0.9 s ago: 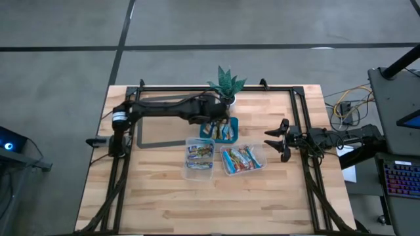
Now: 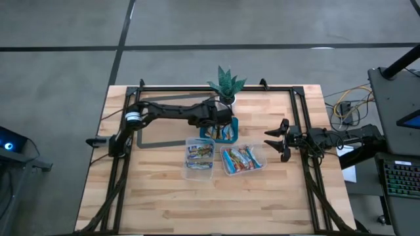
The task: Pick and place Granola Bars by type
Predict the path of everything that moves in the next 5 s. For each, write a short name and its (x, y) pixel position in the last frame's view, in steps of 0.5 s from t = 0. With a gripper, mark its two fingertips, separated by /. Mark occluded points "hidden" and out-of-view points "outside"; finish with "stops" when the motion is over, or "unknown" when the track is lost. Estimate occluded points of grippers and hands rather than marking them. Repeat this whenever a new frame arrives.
robot's left gripper: (211, 116)/(212, 116) (210, 122)/(210, 122) (210, 123)/(211, 123) (210, 123)/(212, 123) (208, 122)/(216, 123) (223, 123)/(229, 128) (212, 132)/(215, 139) (191, 144)/(191, 152) (176, 142)/(176, 150) (170, 155)/(167, 163) (165, 162)/(161, 170)

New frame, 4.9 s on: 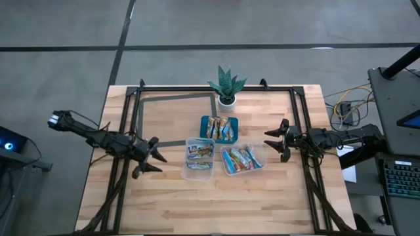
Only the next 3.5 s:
robot's left gripper: (166, 162)/(162, 170) (164, 159)/(160, 167) (163, 151)/(160, 159) (164, 143)/(162, 151) (163, 135)/(164, 142) stops

